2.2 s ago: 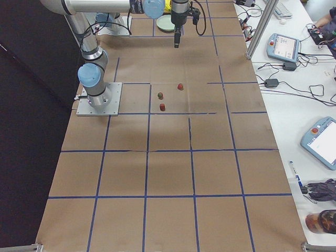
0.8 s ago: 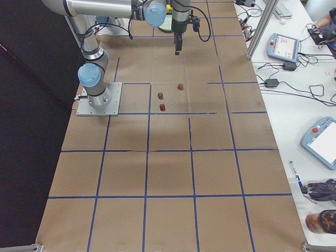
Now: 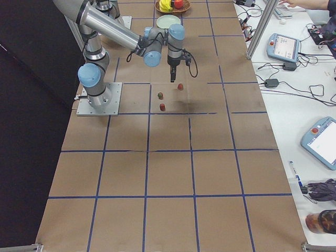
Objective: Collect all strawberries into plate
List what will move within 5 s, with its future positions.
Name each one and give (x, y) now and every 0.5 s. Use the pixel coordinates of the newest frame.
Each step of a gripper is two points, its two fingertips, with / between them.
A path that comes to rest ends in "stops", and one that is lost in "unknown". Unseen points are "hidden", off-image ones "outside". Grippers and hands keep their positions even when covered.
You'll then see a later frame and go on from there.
red strawberry: (181, 87) (181, 87) (181, 86) (183, 83) (184, 78) (182, 58) stops
left gripper: (172, 82)/(172, 78) (177, 87)/(177, 83) (181, 89)/(181, 85) (182, 85)/(182, 82) (184, 80)/(184, 77) (182, 60)/(182, 57) (182, 58)/(182, 56) (182, 57)/(182, 54) (185, 55)/(185, 52) (178, 65)/(178, 61) (169, 75)/(169, 71)

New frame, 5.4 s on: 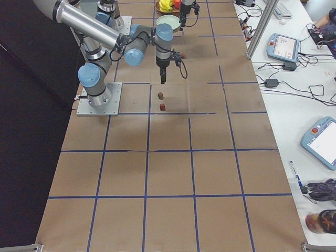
strawberry with green top: (160, 96) (160, 96) (160, 95) (161, 95) (162, 95) (166, 90) (170, 86) (175, 71) (178, 64) (181, 60) (183, 56)
left gripper: (163, 84)/(163, 80) (161, 95)/(161, 91) (161, 97)/(161, 93) (161, 97)/(161, 93) (162, 96)/(162, 93) (166, 92)/(166, 89) (170, 88)/(170, 85) (175, 74)/(175, 71) (178, 67)/(178, 64) (181, 62)/(181, 59) (183, 59)/(183, 56)
right gripper: (181, 30)/(181, 27) (187, 47)/(187, 44) (186, 52)/(186, 49) (184, 55)/(184, 52) (183, 56)/(183, 53) (182, 46)/(182, 44) (182, 37)/(182, 34) (170, 26)/(170, 23) (167, 23)/(167, 21) stops

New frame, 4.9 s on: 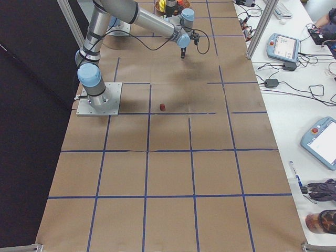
strawberry with green top: (183, 56) hidden hidden hidden (184, 55) (184, 52) (185, 49) hidden hidden hidden hidden
red strawberry: (162, 107) (162, 107) (162, 107) (162, 107) (162, 107) (162, 107) (162, 107) (165, 99) (169, 85) (173, 71) (176, 63)
left gripper: (183, 58)/(183, 56) (182, 62)/(182, 58) (182, 66)/(182, 62) (173, 90)/(173, 85) (167, 105)/(167, 100) (165, 107)/(165, 103) (163, 109)/(163, 106) (164, 101)/(164, 98) (168, 87)/(168, 84) (173, 73)/(173, 71) (176, 65)/(176, 62)
right gripper: (167, 24)/(167, 22) (170, 25)/(170, 22) (174, 27)/(174, 24) (180, 45)/(180, 42) (184, 56)/(184, 52) (185, 53)/(185, 50) (185, 51)/(185, 48) (182, 44)/(182, 42) (176, 36)/(176, 33) (170, 27)/(170, 25) (169, 24)/(169, 21)

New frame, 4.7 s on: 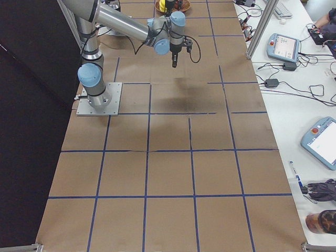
red strawberry: (174, 65) (178, 61) (181, 57) (183, 55) (183, 55) (183, 55) (183, 55) (183, 55) (183, 55) hidden hidden
left gripper: (174, 67)/(174, 65) (178, 63)/(178, 60) (181, 58)/(181, 56) (183, 54)/(183, 51) (183, 50)/(183, 47) (179, 50)/(179, 47) (175, 51)/(175, 47) (171, 51)/(171, 47) stops
right gripper: (167, 23)/(167, 21) (169, 24)/(169, 22) (171, 25)/(171, 22) (174, 27)/(174, 24) (176, 30)/(176, 26) (180, 38)/(180, 35) (183, 48)/(183, 45) (186, 58)/(186, 54) (184, 57)/(184, 54) (181, 48)/(181, 46) (177, 36)/(177, 34)

